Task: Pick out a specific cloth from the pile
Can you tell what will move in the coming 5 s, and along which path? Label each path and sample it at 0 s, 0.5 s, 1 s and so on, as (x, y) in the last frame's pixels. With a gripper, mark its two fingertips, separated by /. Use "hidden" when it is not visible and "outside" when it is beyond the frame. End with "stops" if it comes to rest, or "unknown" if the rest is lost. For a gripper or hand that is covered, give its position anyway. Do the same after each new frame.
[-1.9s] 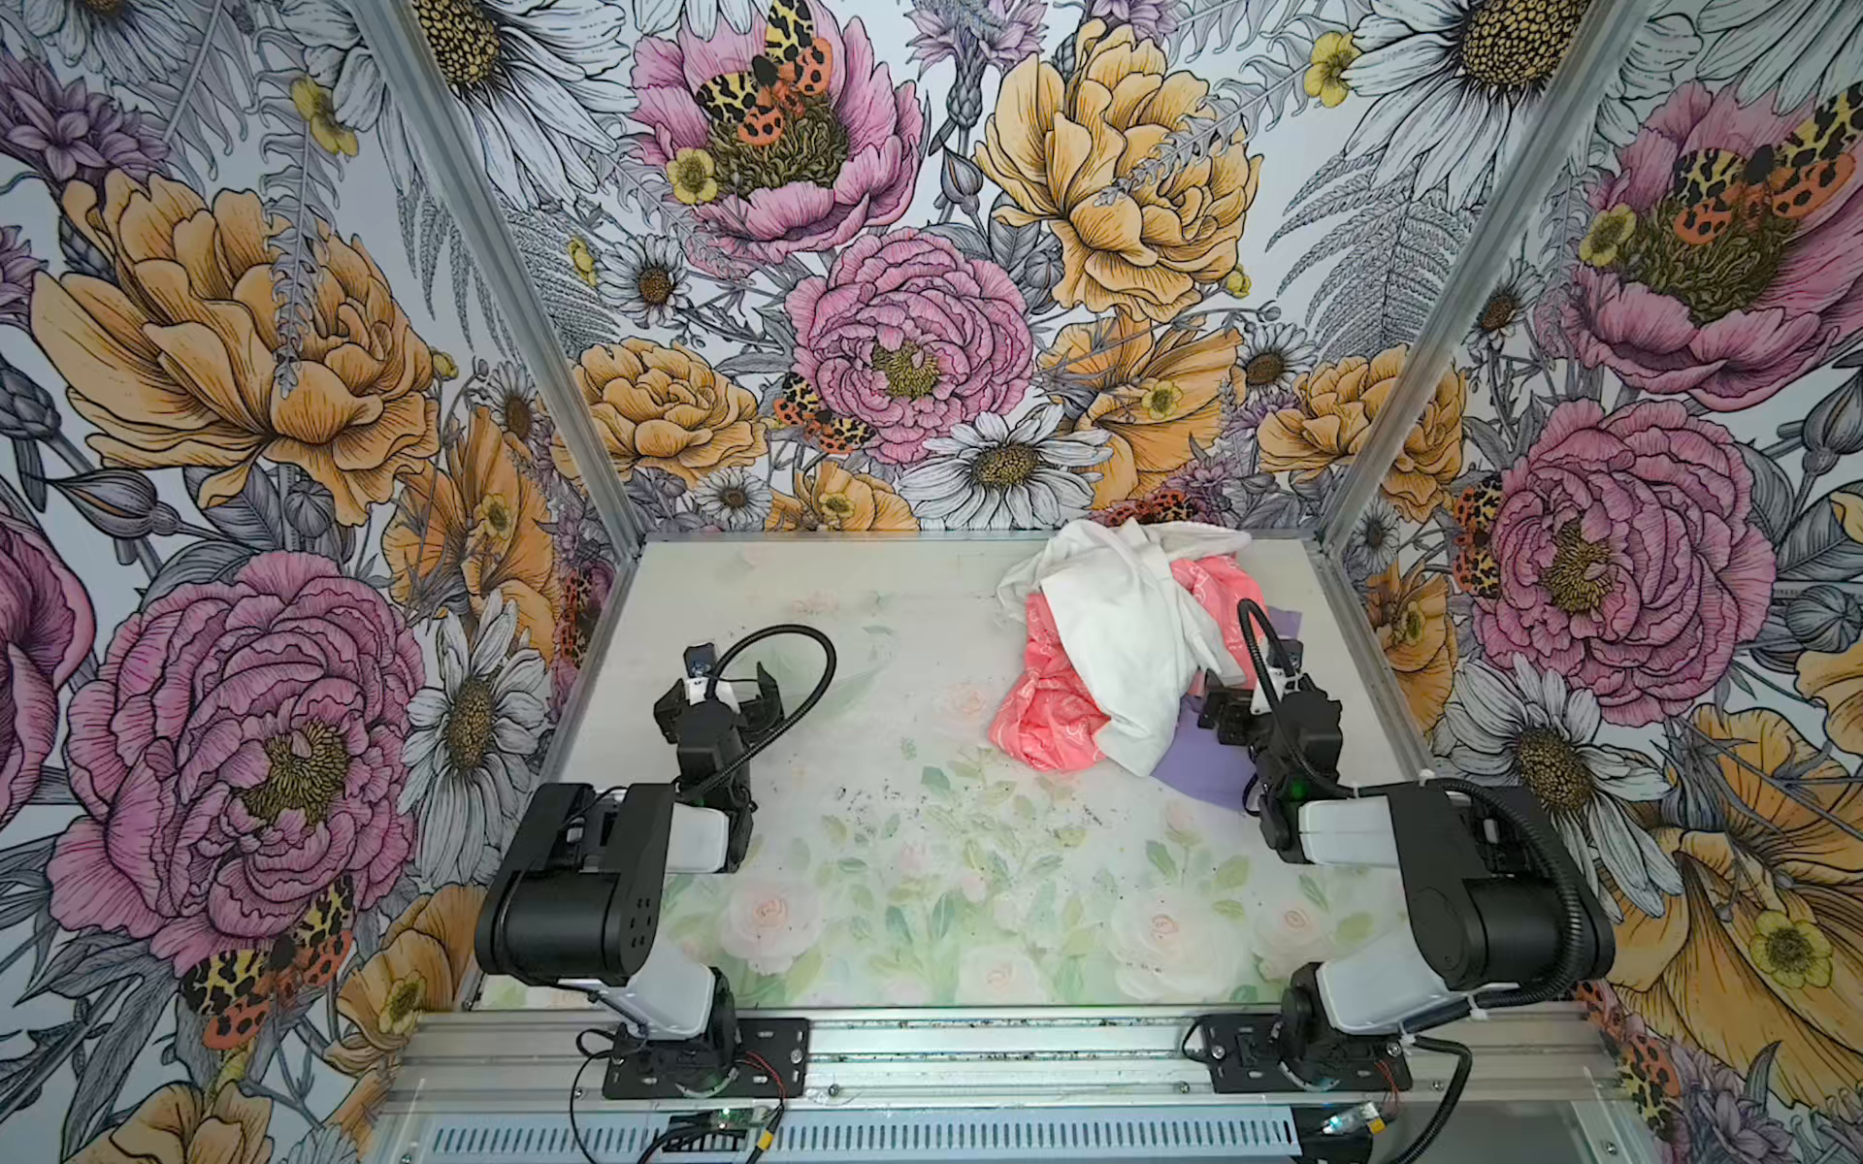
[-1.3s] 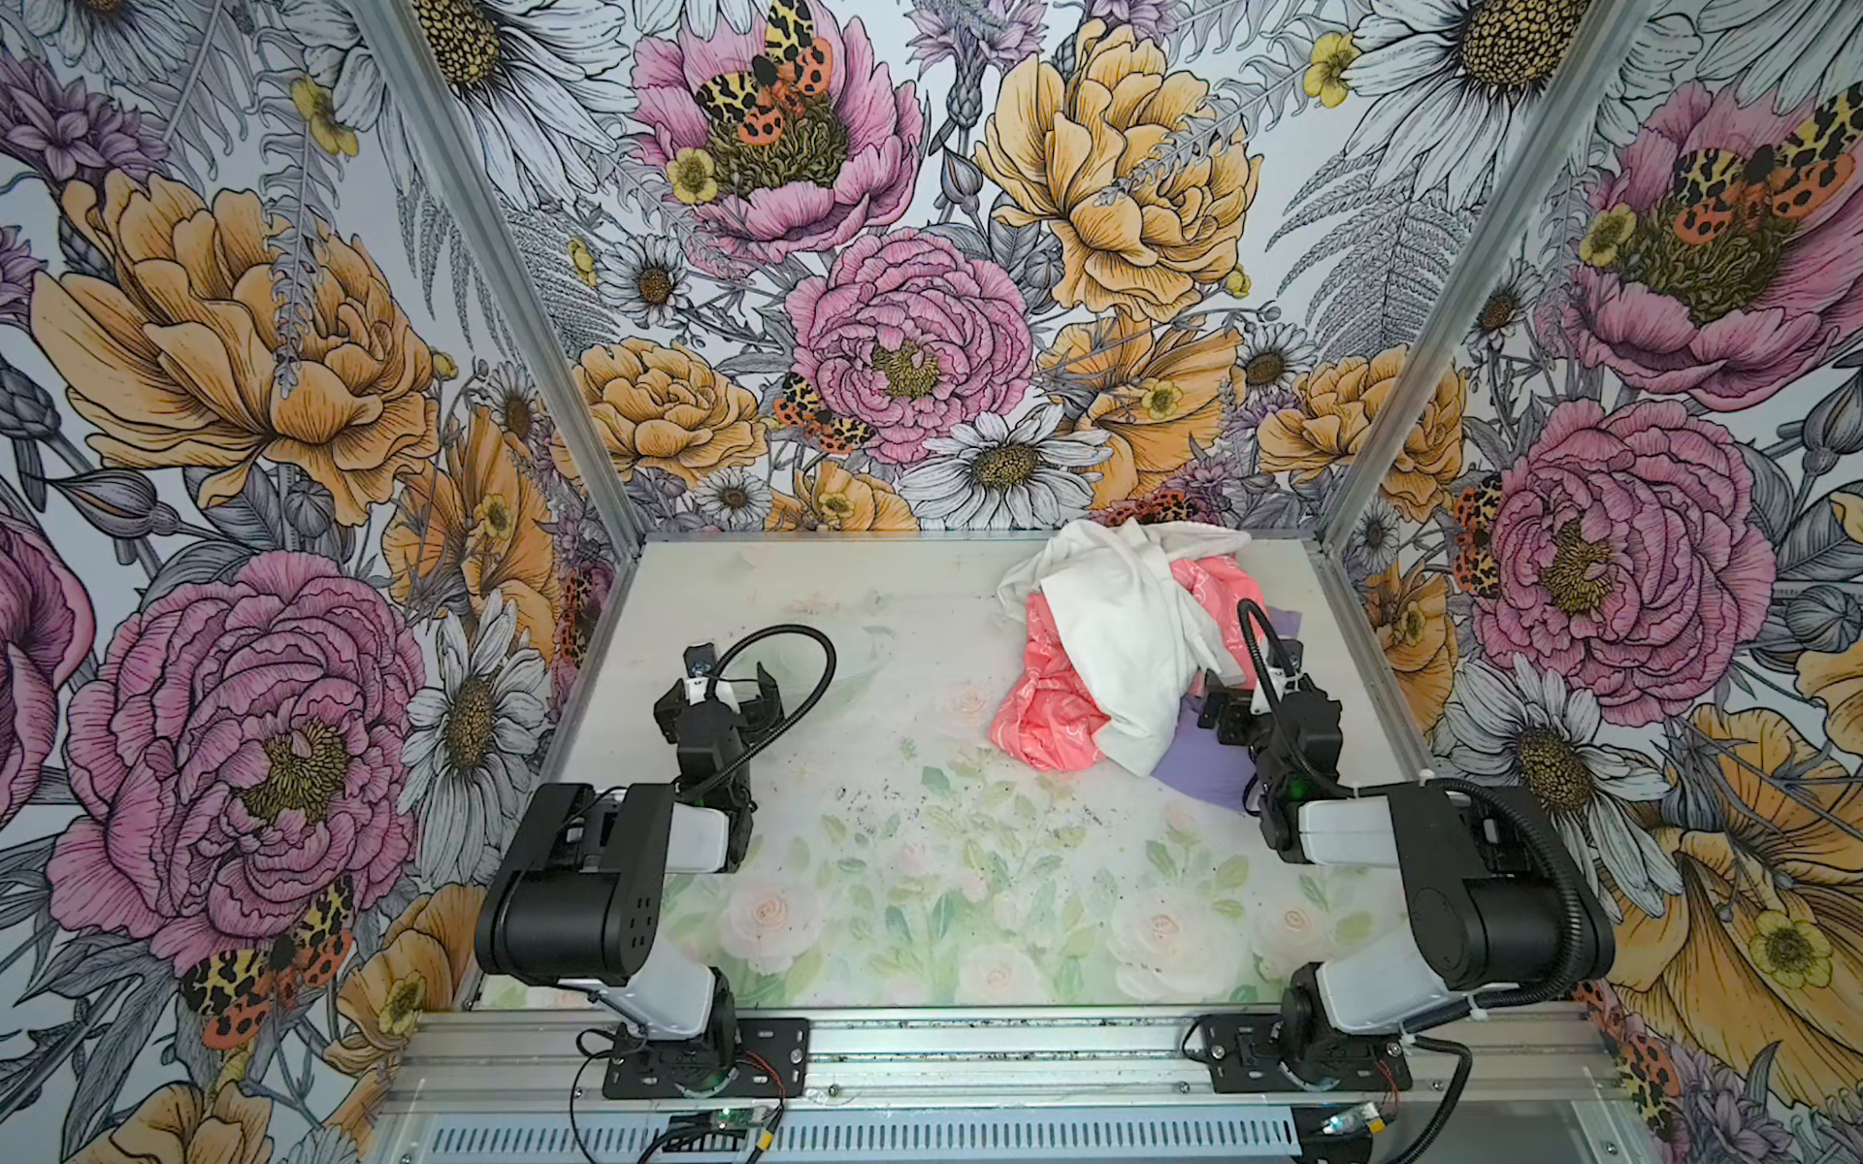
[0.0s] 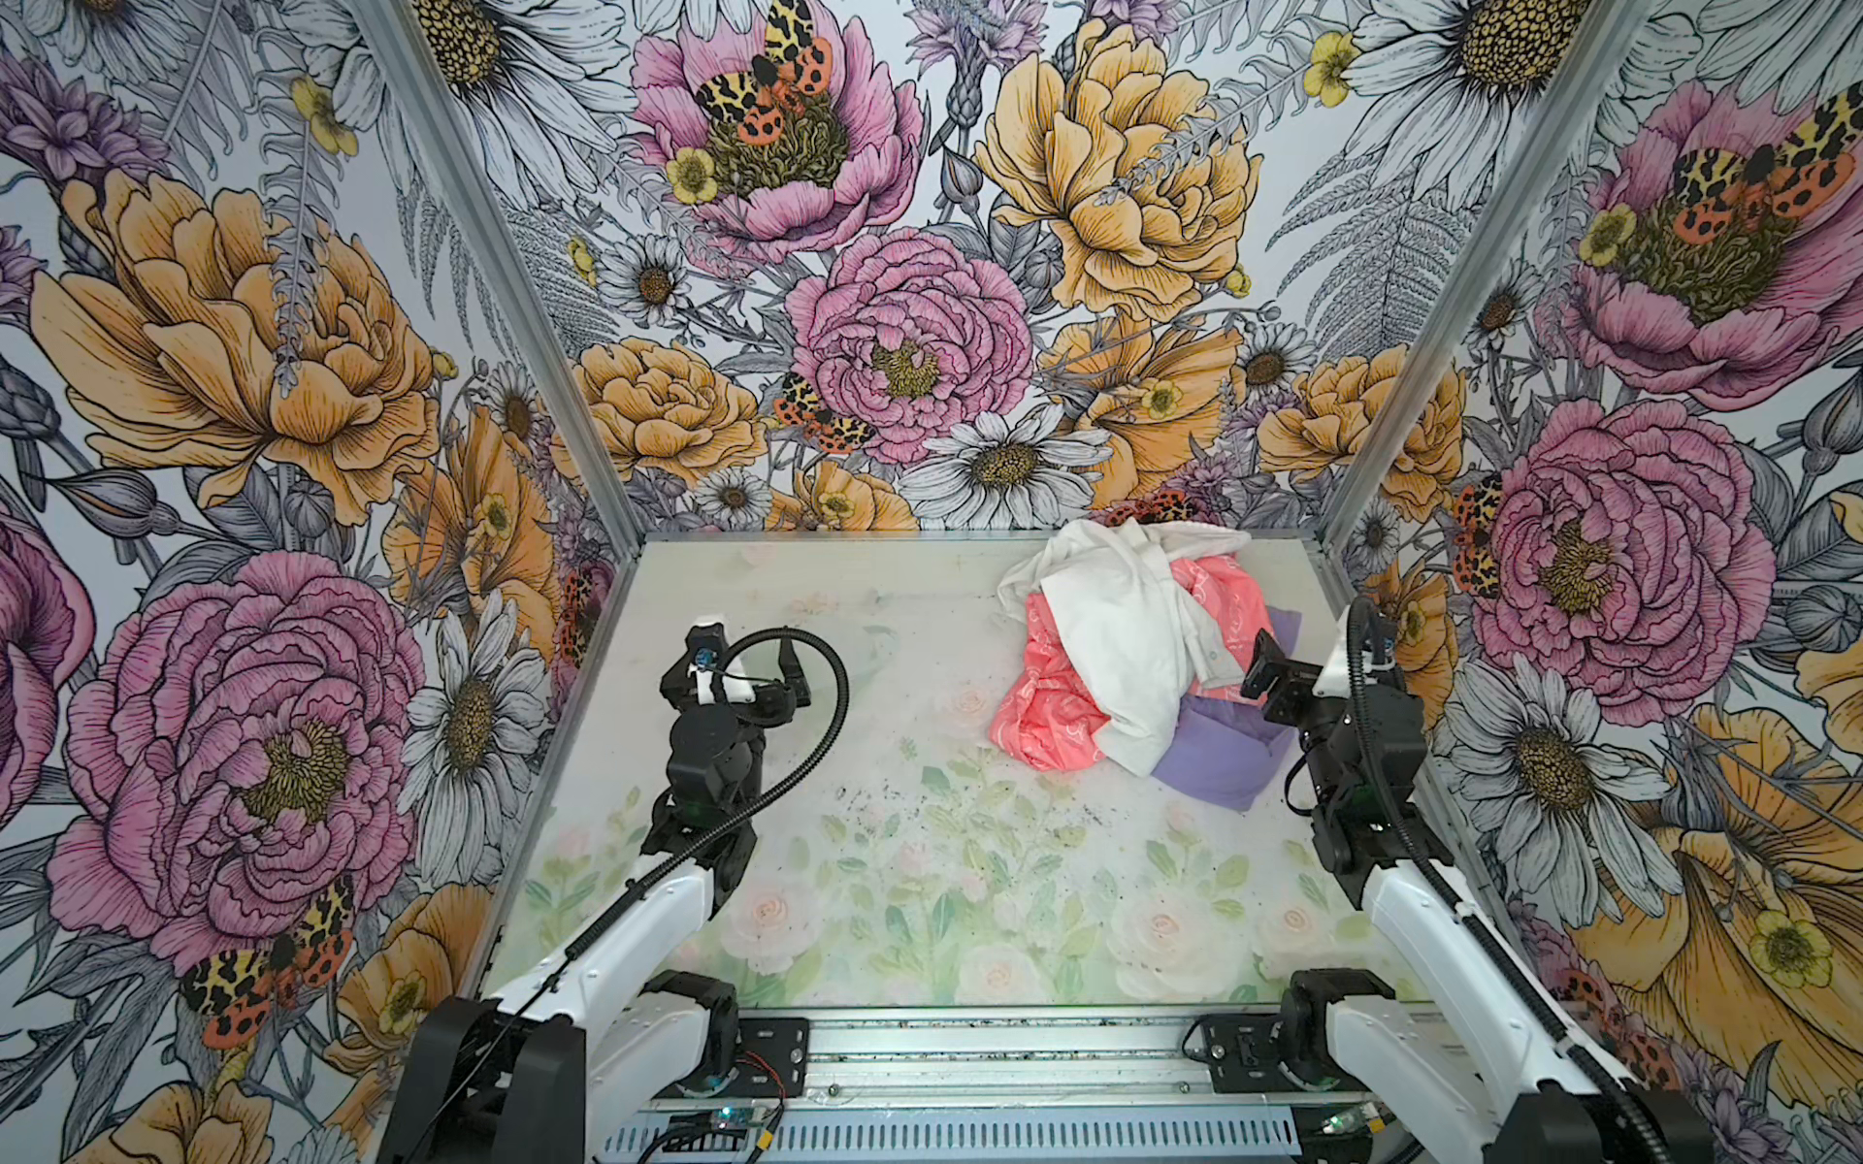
purple cloth: (1225, 716) (1225, 716) (1225, 716) (1225, 716) (1225, 716) (1232, 695) (1241, 664) (1255, 639) (1281, 611) (1259, 592) (1184, 622)
left gripper: (687, 652)/(786, 637) (745, 646)/(850, 640) (786, 643)/(885, 649) (803, 643)/(900, 651) (804, 641)/(900, 650) (799, 640)/(897, 647) (802, 640)/(901, 648) (810, 640)/(907, 651) (817, 640)/(913, 654) (834, 636)/(926, 659) (872, 619)/(948, 662)
right gripper: (1261, 631)/(1342, 631) (1255, 678)/(1327, 675) (1237, 715)/(1296, 713) (1235, 728)/(1283, 727) (1246, 714)/(1267, 714) (1258, 659)/(1273, 659) (1270, 602)/(1284, 602) (1298, 537)/(1310, 540) (1339, 466)/(1351, 469) (1266, 397)/(1276, 404) (1100, 432)/(1113, 439)

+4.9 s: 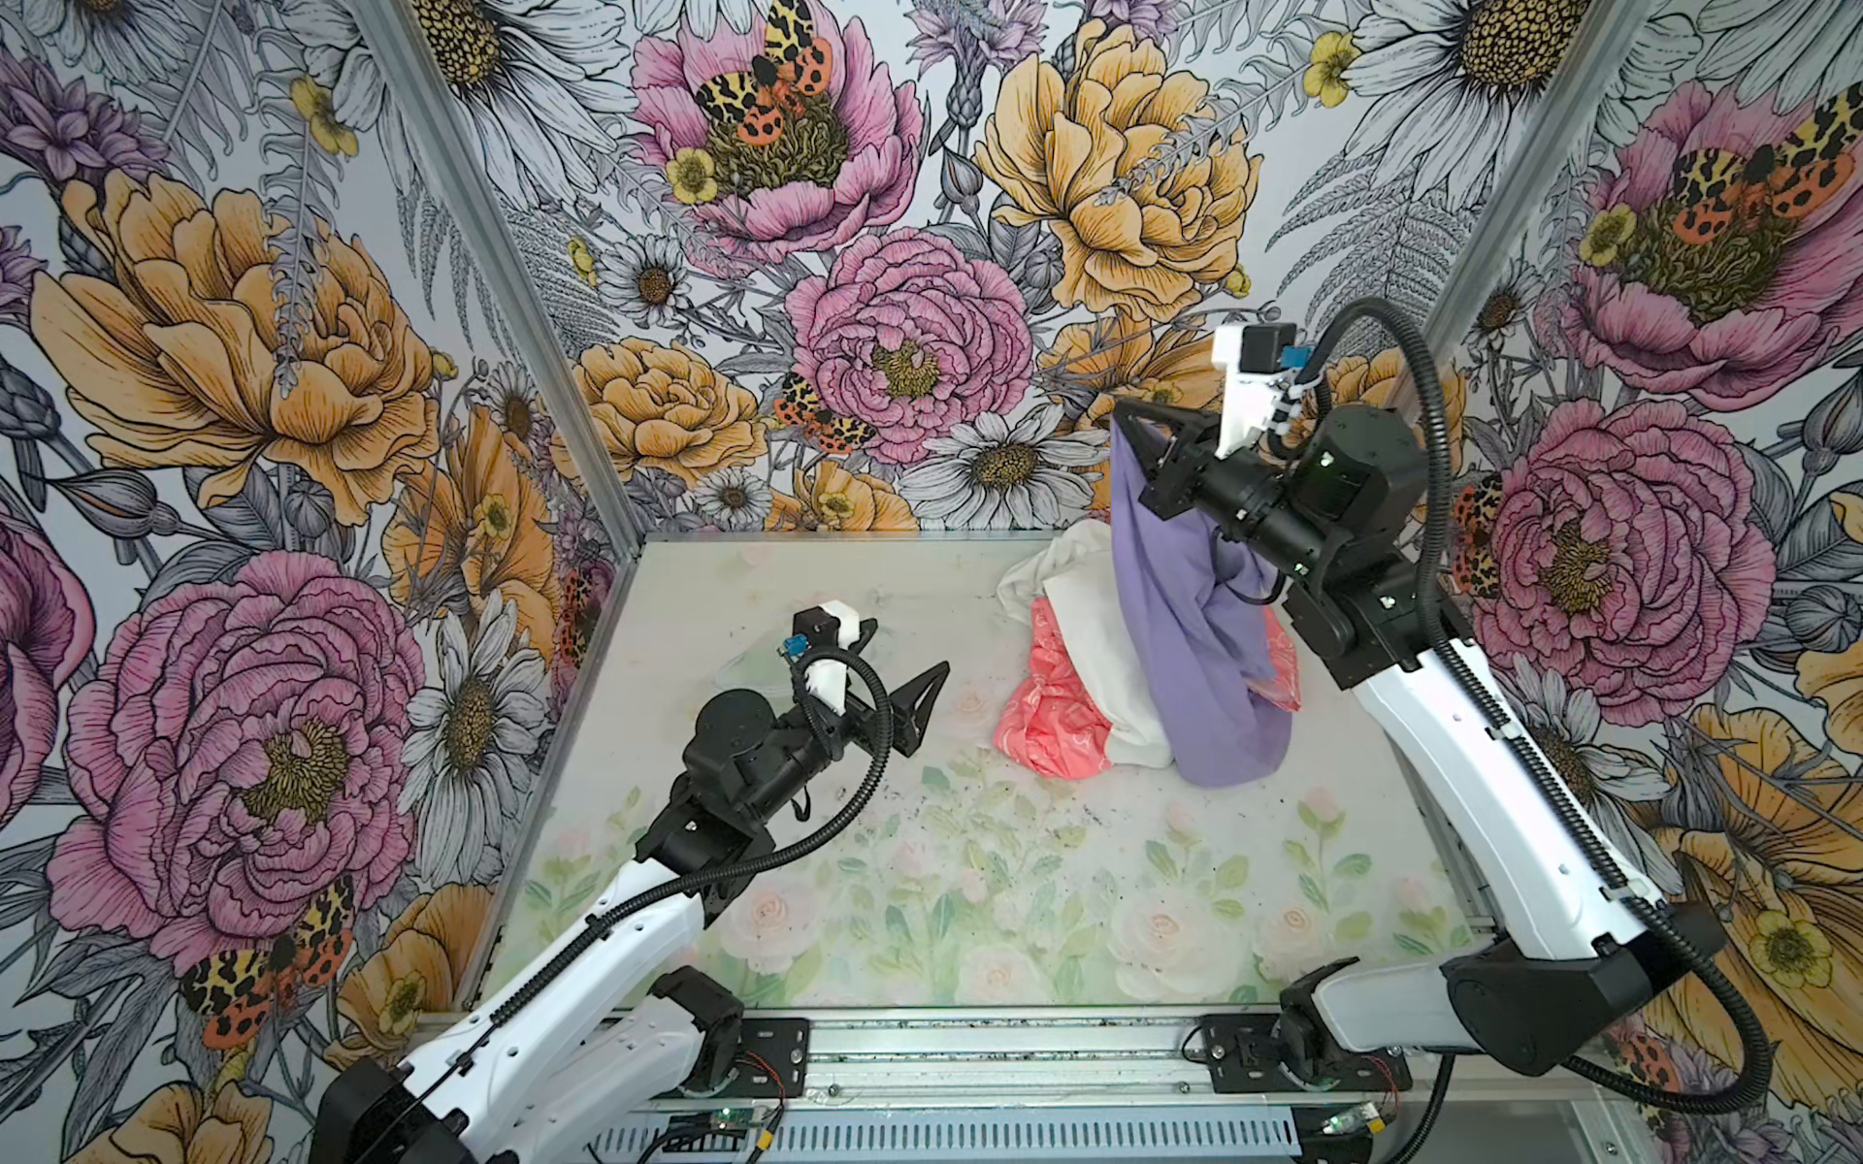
purple cloth: (1199, 605) (1123, 687) (1074, 745) (1095, 745) (1106, 745) (1104, 745) (1103, 743) (1102, 736) (1059, 722) (956, 702) (853, 682)
left gripper: (873, 620)/(949, 663) (864, 614)/(942, 654) (865, 614)/(940, 652) (998, 617)/(1036, 693) (1106, 716)/(1118, 774) (1113, 730)/(1120, 772) (1114, 739)/(1118, 764) (1097, 721)/(1103, 735) (1034, 673)/(1041, 687) (919, 624)/(927, 637) (803, 574)/(814, 586)
right gripper: (1115, 402)/(1124, 413) (1042, 554)/(1073, 542) (1036, 646)/(1083, 617) (1129, 599)/(1188, 585) (1185, 594)/(1252, 591) stops

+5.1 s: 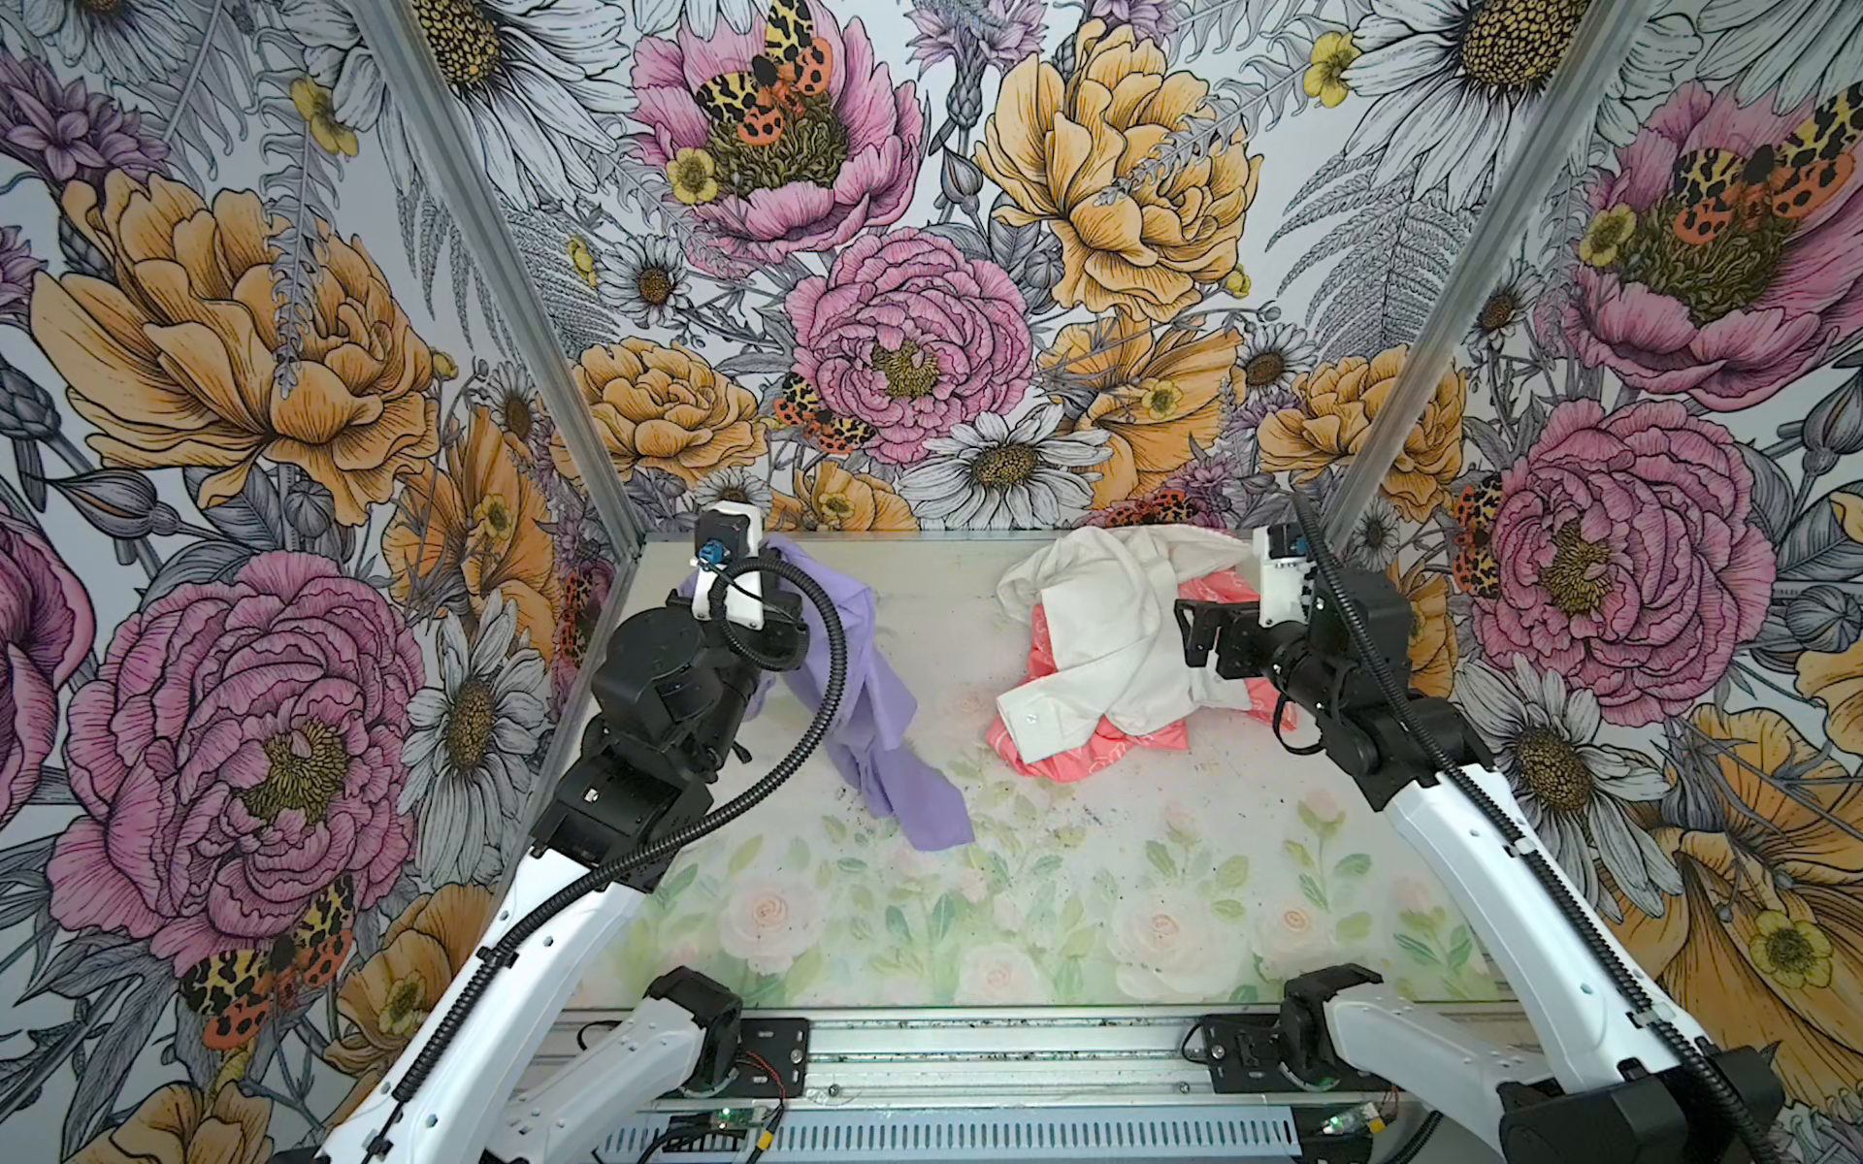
purple cloth: (833, 678) (818, 681) (798, 658) (757, 582) (792, 658) (786, 693) (789, 747) stops
left gripper: (780, 565)/(792, 576) (757, 562)/(771, 570) (739, 524)/(754, 533) (722, 466)/(739, 471) (771, 594)/(786, 599) (766, 640)/(786, 646) (735, 607)/(802, 594) (772, 632)/(829, 635) (798, 657)/(844, 675) (777, 655)/(834, 667) (686, 624)/(773, 600)
right gripper: (1176, 599)/(1246, 594) (1150, 611)/(1223, 602) (1100, 643)/(1164, 608) (1080, 652)/(1141, 608) (1080, 652)/(1141, 608) (1080, 652)/(1141, 608) (1083, 649)/(1144, 605) (1085, 647)/(1146, 605) (1087, 646)/(1148, 605) (1090, 644)/(1154, 605) (1106, 638)/(1179, 608)

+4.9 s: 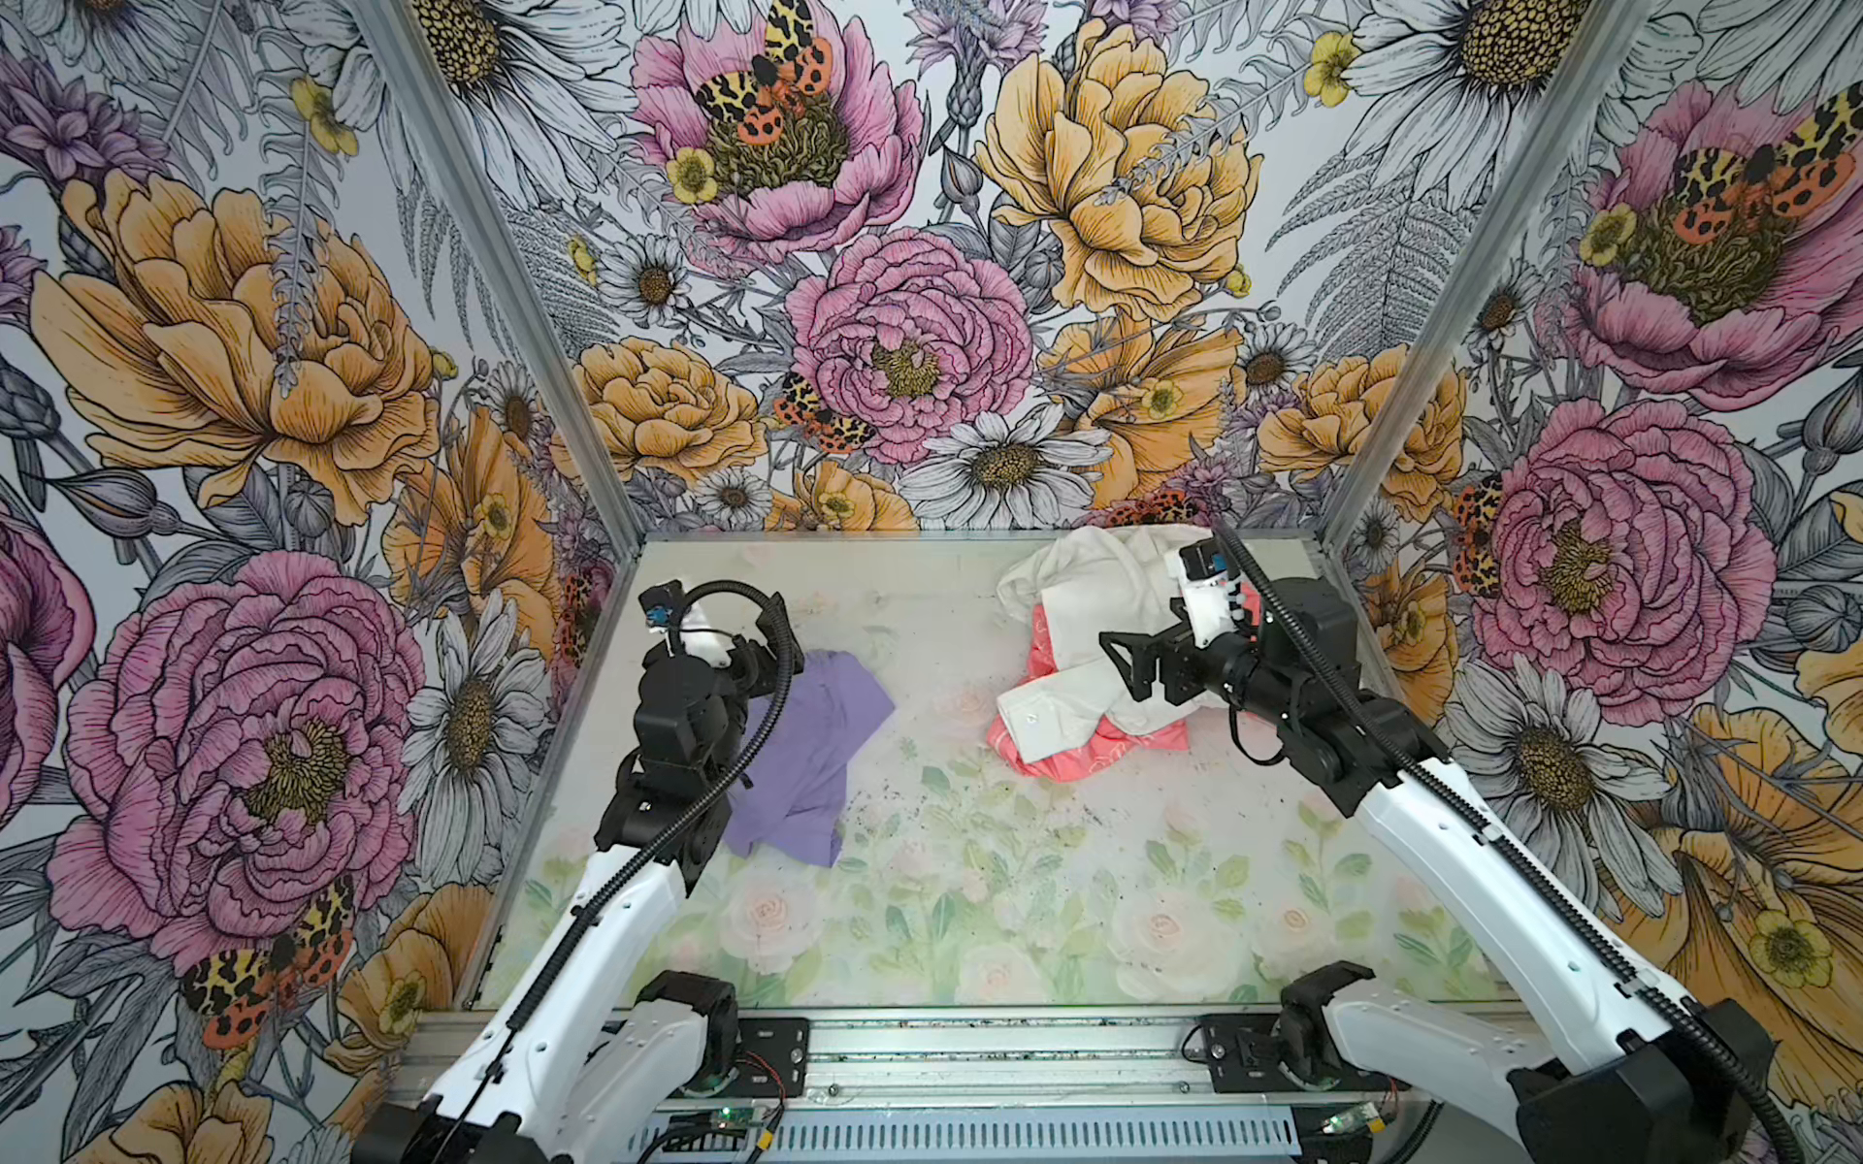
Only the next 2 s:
left gripper: (690, 617)/(777, 594) (659, 671)/(748, 645) (652, 706)/(742, 679) (674, 695)/(762, 676) (678, 681)/(766, 663)
right gripper: (1097, 634)/(1170, 602) (1163, 662)/(1234, 646) (1202, 692)/(1272, 684) (1200, 691)/(1270, 683) (1206, 671)/(1279, 665)

